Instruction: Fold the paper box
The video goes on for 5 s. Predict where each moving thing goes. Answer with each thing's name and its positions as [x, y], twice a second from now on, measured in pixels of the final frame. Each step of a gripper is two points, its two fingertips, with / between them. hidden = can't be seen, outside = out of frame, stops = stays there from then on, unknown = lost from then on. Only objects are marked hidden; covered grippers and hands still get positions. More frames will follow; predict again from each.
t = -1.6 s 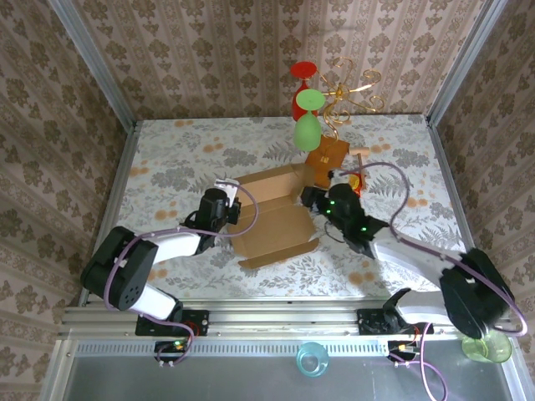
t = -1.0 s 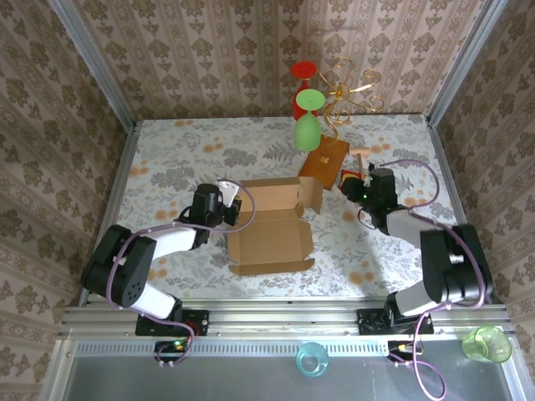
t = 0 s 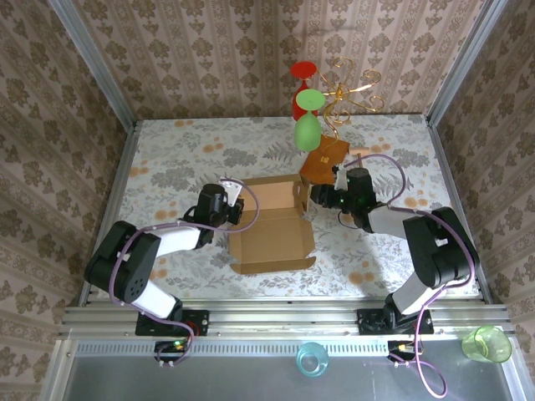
robot's right gripper: [310, 190]/[317, 191] [308, 194]/[314, 194] [303, 199]/[310, 197] [300, 193]/[308, 190] [293, 192]/[302, 188] [293, 187]/[297, 185] [296, 185]/[296, 185] [293, 187]/[299, 186] [299, 186]/[299, 186] [301, 191]/[302, 191] [301, 192]/[302, 192]

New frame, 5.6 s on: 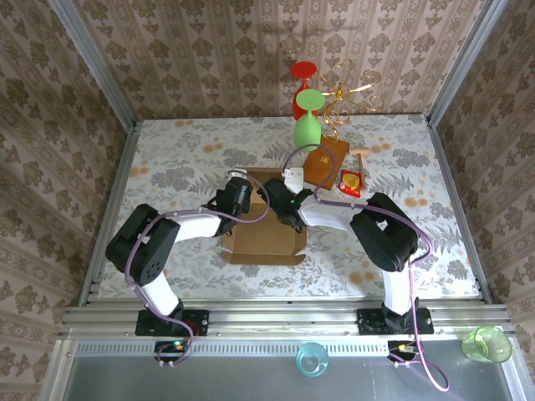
robot's left gripper: [234, 190]/[235, 190] [226, 193]/[238, 196] [233, 192]/[233, 192] [221, 190]/[238, 192] [221, 184]/[239, 187] [236, 187]/[239, 187] [236, 188]/[236, 188] [214, 179]/[236, 180] [210, 211]/[228, 207] [220, 240]/[235, 229] [231, 236]/[238, 229]
robot's right gripper: [299, 191]/[300, 191] [300, 190]/[301, 190] [299, 189]/[299, 189] [300, 188]/[301, 188] [301, 187]/[301, 187] [300, 186]/[300, 186] [301, 189]/[301, 189] [307, 193]/[307, 193] [315, 194]/[315, 194] [312, 197]/[312, 197] [311, 202]/[311, 202]

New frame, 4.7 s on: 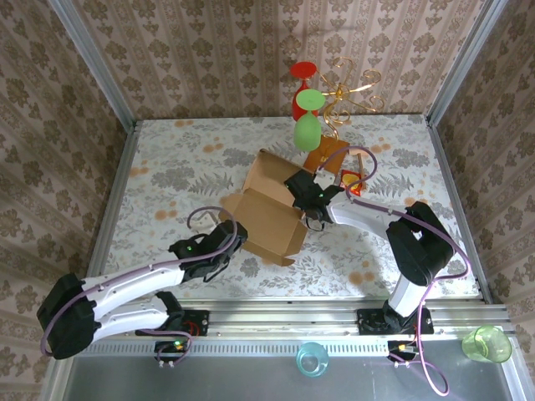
brown cardboard box: [269, 207] [269, 208] [268, 208] [265, 206] [256, 200] [258, 208] [262, 221] [260, 224] [260, 216] [260, 212] [260, 212]
robot's left gripper: [225, 241]/[239, 229] [231, 235]/[236, 230] [229, 238]/[237, 229] [231, 233]/[231, 232] [208, 207]/[209, 206] [212, 188]/[212, 188] [241, 180]/[241, 180] [244, 180]/[244, 180] [241, 174]/[248, 184] [173, 193]/[198, 196] [193, 192]/[214, 195]
robot's right gripper: [311, 199]/[312, 199] [310, 203]/[310, 203] [310, 204]/[310, 204] [309, 205]/[309, 205] [291, 193]/[310, 201] [289, 190]/[306, 186] [270, 189]/[284, 172] [270, 180]/[277, 170] [272, 174]/[272, 174] [289, 181]/[289, 181] [290, 180]/[290, 180]

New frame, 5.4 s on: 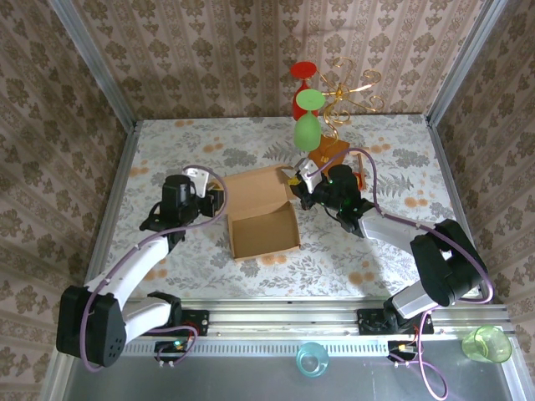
brown cardboard box: [260, 211] [260, 211] [258, 208] [253, 205] [249, 209] [250, 215] [253, 219] [254, 220] [254, 220] [264, 222] [270, 223]
robot's left gripper: [208, 188]/[220, 191] [216, 190]/[221, 191] [218, 188]/[218, 188] [215, 181]/[215, 181] [210, 190]/[210, 190] [213, 197]/[213, 197] [217, 205]/[217, 205] [216, 203]/[216, 203] [218, 205]/[218, 205] [230, 213]/[230, 213] [236, 214]/[236, 214]
robot's right gripper: [290, 181]/[290, 181] [288, 181]/[288, 181] [287, 180]/[287, 180] [281, 178]/[281, 178] [276, 184]/[276, 184] [277, 191]/[277, 191] [281, 197]/[281, 197] [280, 199]/[280, 199] [281, 200]/[281, 200] [284, 204]/[290, 202] [297, 213]/[308, 212]

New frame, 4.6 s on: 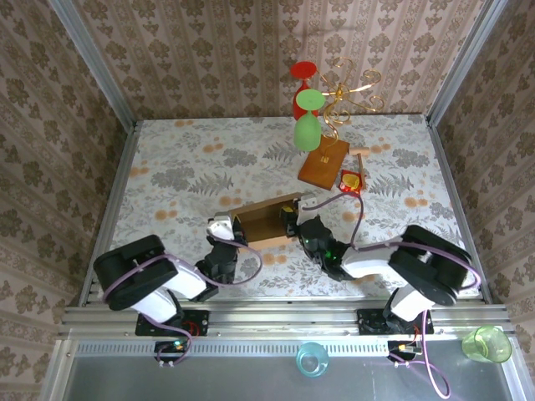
brown cardboard box: [266, 222] [271, 223] [274, 223] [275, 223] [275, 222] [277, 215] [279, 212] stops
robot's left gripper: [232, 214]/[232, 213] [236, 214]/[236, 214] [239, 214]/[239, 214] [240, 215]/[240, 215] [241, 215]/[241, 215] [237, 224]/[256, 226] [206, 211]/[221, 207] [228, 219]/[242, 216] [241, 221]/[253, 218] [249, 220]/[256, 218] [251, 218]/[251, 218]
robot's right gripper: [285, 205]/[293, 204] [299, 214]/[310, 214] [303, 219]/[311, 223] [290, 204]/[296, 212] [284, 201]/[287, 206] [292, 209]/[292, 209] [296, 214]/[296, 214] [300, 221]/[300, 221] [300, 227]/[300, 227] [302, 228]/[302, 228] [309, 216]/[321, 227]

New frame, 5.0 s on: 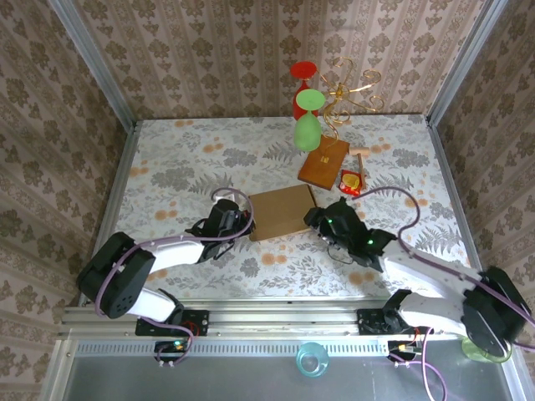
brown cardboard box: [283, 212] [278, 213] [275, 214] [275, 215] [275, 215] [274, 215] [272, 215] [270, 214] [268, 212] [266, 210] [262, 210]
robot's left gripper: [250, 218]/[251, 218] [243, 217]/[243, 217] [241, 218]/[241, 218] [230, 214]/[240, 211] [241, 218]/[247, 215] [243, 217]/[244, 217] [241, 215]/[241, 215] [238, 214]/[238, 214] [235, 214]/[235, 214] [234, 212]/[234, 212] [229, 214]/[232, 213]
robot's right gripper: [309, 216]/[322, 227] [324, 201]/[341, 211] [300, 206]/[313, 213] [299, 207]/[306, 211] [298, 207]/[306, 211] [298, 208]/[311, 214] [290, 206]/[304, 212] [291, 207]/[303, 214] [288, 206]/[300, 214] [273, 203]/[281, 212] [270, 206]/[275, 211]

